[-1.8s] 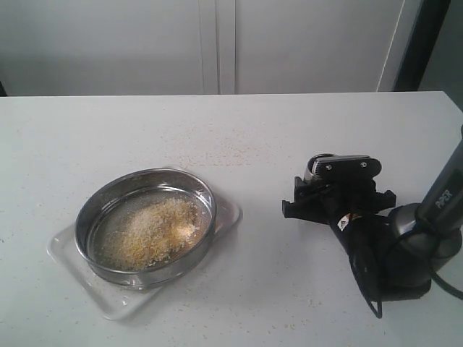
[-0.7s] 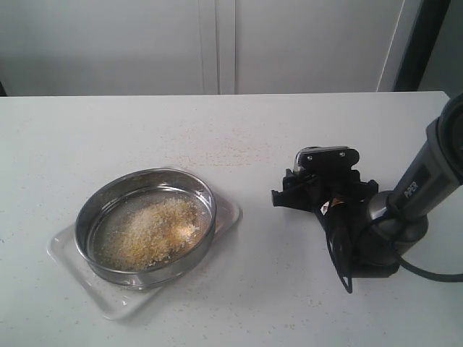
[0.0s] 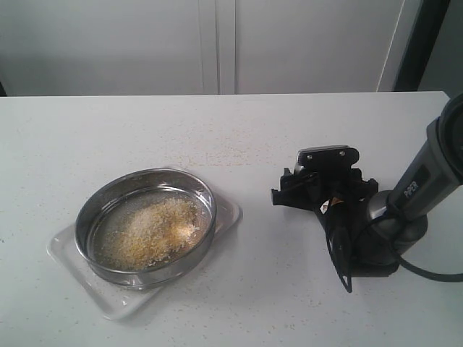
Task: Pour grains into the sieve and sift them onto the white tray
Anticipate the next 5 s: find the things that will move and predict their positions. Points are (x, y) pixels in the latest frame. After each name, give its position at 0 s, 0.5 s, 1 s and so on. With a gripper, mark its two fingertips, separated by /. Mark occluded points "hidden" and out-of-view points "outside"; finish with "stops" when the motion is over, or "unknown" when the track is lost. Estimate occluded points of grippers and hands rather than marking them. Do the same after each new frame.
robot's right gripper: (287, 173)/(331, 168) (283, 165)/(335, 160) (286, 115)/(332, 113) (303, 120)/(303, 120) (309, 128)/(309, 127) (347, 166)/(347, 166) (434, 187)/(434, 187) outside outside outside outside

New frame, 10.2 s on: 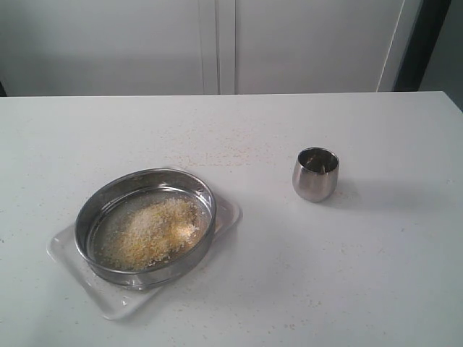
robot's left gripper: outside outside outside outside (67, 209)/(70, 208) (65, 221)/(98, 207) (67, 240)/(103, 227) (83, 237)/(96, 231) (86, 235)/(94, 232) stops

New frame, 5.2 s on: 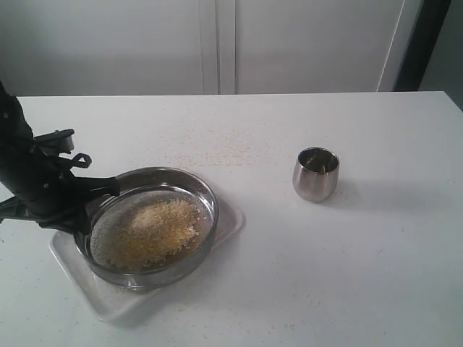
round metal sieve: (146, 227) (120, 205) (103, 196) (119, 208) (124, 210) (120, 206) (119, 205) (116, 197) (112, 184) (140, 210) (132, 208)
robot's left gripper: (85, 227)/(93, 225) (55, 200)/(63, 198) (44, 203)/(52, 200) (54, 208)/(61, 205) (62, 212)/(70, 209) (56, 213)/(64, 210) (73, 212)/(80, 209) (62, 213)/(70, 209) (57, 207)/(64, 203) (79, 205)/(86, 202) (41, 233)/(49, 229)

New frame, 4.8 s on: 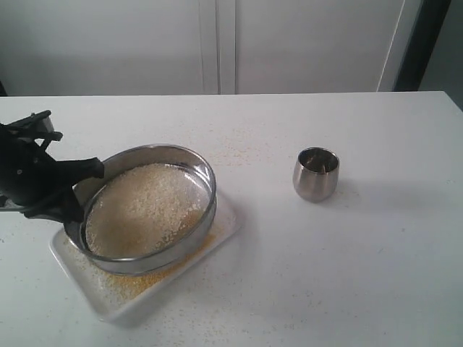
round metal sieve: (140, 209) (119, 206) (128, 218) (127, 204) (136, 199) (147, 183) (154, 169) (147, 170) (123, 209) (149, 199) (147, 203)
robot's left gripper: (78, 215)/(86, 212) (51, 223)/(59, 218) (47, 228)/(55, 223) (80, 218)/(87, 214) (95, 190)/(101, 185) (104, 180)/(110, 175) (94, 203)/(100, 198) (66, 217)/(73, 212) (81, 211)/(88, 206) (73, 218)/(80, 214) (73, 216)/(81, 211)

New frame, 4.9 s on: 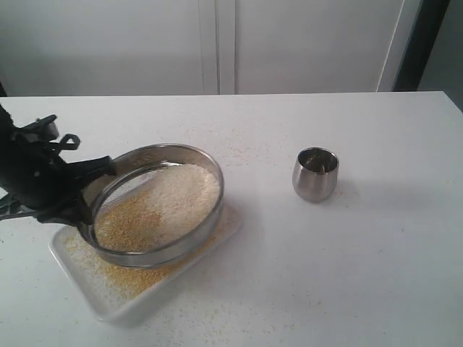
round metal sieve: (150, 205) (136, 194) (135, 194) (143, 205) (132, 202) (122, 202) (115, 207) (115, 209) (119, 209) (124, 209) (129, 212)
robot's left gripper: (84, 215)/(92, 211) (66, 222)/(73, 218) (92, 204)/(99, 200) (69, 217)/(77, 213) (76, 216)/(84, 212) (59, 222)/(67, 217) (61, 225)/(69, 221) (58, 220)/(65, 216) (68, 221)/(76, 218) (63, 224)/(70, 219) (69, 225)/(77, 221)

